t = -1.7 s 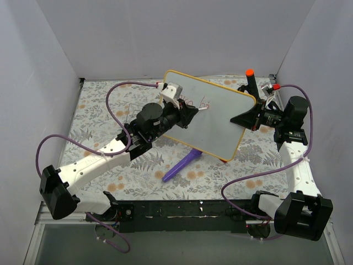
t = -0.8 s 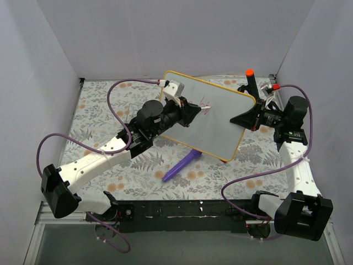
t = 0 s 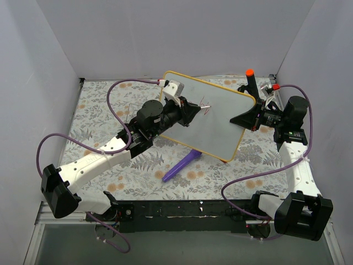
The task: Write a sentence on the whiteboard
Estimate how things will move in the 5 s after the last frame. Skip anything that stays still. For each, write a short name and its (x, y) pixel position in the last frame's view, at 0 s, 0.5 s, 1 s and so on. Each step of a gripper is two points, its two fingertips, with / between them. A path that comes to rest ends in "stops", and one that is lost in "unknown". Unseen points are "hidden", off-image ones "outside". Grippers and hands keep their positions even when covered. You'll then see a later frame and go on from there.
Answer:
white marker with red tip: (204, 107) (202, 113) (202, 112) (203, 110) (205, 108) (205, 111) (205, 112) (207, 107) (211, 107) (214, 107) (212, 113)
robot's left gripper: (198, 106)/(200, 107) (197, 110)/(198, 111) (195, 113)/(197, 114) (197, 107)/(199, 108) (199, 106)/(201, 107) (200, 107)/(202, 108) (197, 113)/(199, 114) (201, 106)/(203, 107) (210, 101)/(212, 102) (210, 102)/(212, 103) (206, 111)/(207, 112)

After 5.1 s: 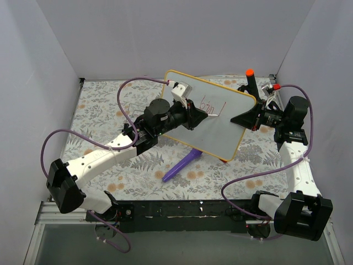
white marker with red tip: (211, 115) (211, 114) (212, 109) (211, 109) (208, 112) (208, 115) (211, 113) (211, 113) (210, 113) (209, 112) (199, 109)
robot's left gripper: (205, 113)/(207, 114) (205, 112)/(207, 112) (206, 107)/(208, 108) (205, 106)/(206, 107) (202, 110)/(203, 111) (203, 113)/(204, 114) (205, 110)/(207, 111) (205, 111)/(206, 112) (206, 114)/(208, 115) (207, 114)/(209, 115) (191, 106)/(192, 107)

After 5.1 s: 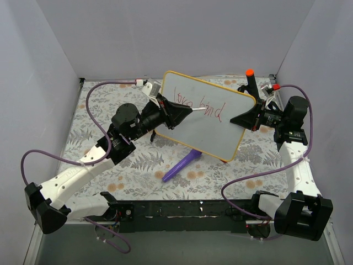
white marker with red tip: (197, 109) (186, 119) (184, 125) (185, 126) (198, 129) (213, 120) (217, 113) (218, 112) (219, 113) (219, 112) (216, 112)
robot's left gripper: (190, 108)/(192, 109) (178, 121)/(179, 122) (176, 124)/(178, 125) (177, 125)/(178, 126) (189, 126)/(190, 127) (208, 116)/(210, 117) (212, 110)/(213, 111) (213, 109)/(214, 110) (214, 110)/(216, 111) (213, 109)/(215, 110) (210, 109)/(212, 110)

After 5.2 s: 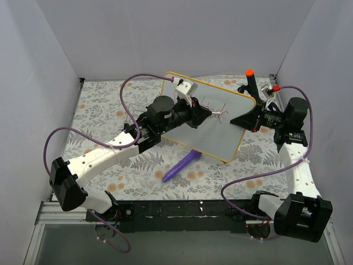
white marker with red tip: (215, 113) (215, 115) (215, 119) (214, 123) (212, 118) (214, 117) (215, 117) (215, 117) (216, 117) (196, 113) (170, 108)
robot's left gripper: (209, 110)/(211, 111) (210, 113)/(212, 114) (210, 116)/(212, 117) (209, 120)/(210, 121) (207, 116)/(209, 117) (210, 115)/(211, 116) (210, 115)/(211, 116) (210, 114)/(212, 115) (210, 114)/(211, 115) (206, 109)/(207, 110) (163, 106)/(165, 107)

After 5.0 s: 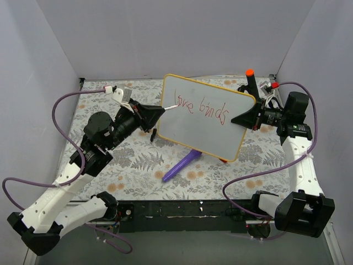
yellow-framed whiteboard: (204, 118) (205, 118) (203, 121) (203, 122) (202, 124) stops
white marker with red tip: (169, 108) (159, 124) (160, 131) (161, 133) (162, 134) stops
robot's left gripper: (162, 107)/(164, 108) (154, 124)/(155, 124) (153, 131)/(155, 131) (155, 133)/(156, 133) (155, 134)/(156, 134) stops
robot's right gripper: (231, 119)/(231, 119) (232, 119)/(232, 119) (231, 122)/(231, 122) (230, 124)/(230, 124) stops

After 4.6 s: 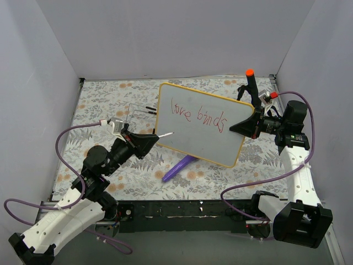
white marker with red tip: (163, 135) (163, 136) (163, 136) (163, 136) (165, 136) (164, 136) (163, 137) (165, 137) (159, 126) (159, 122) (161, 119)
robot's left gripper: (157, 135)/(158, 136) (156, 135)/(158, 136) (156, 135)/(158, 136) (157, 136)/(158, 136) (158, 136)/(159, 136) (159, 136)/(160, 136) (157, 137)/(158, 137) (158, 136)/(160, 137) (153, 125)/(154, 126) (156, 118)/(157, 119) (153, 117)/(154, 118)

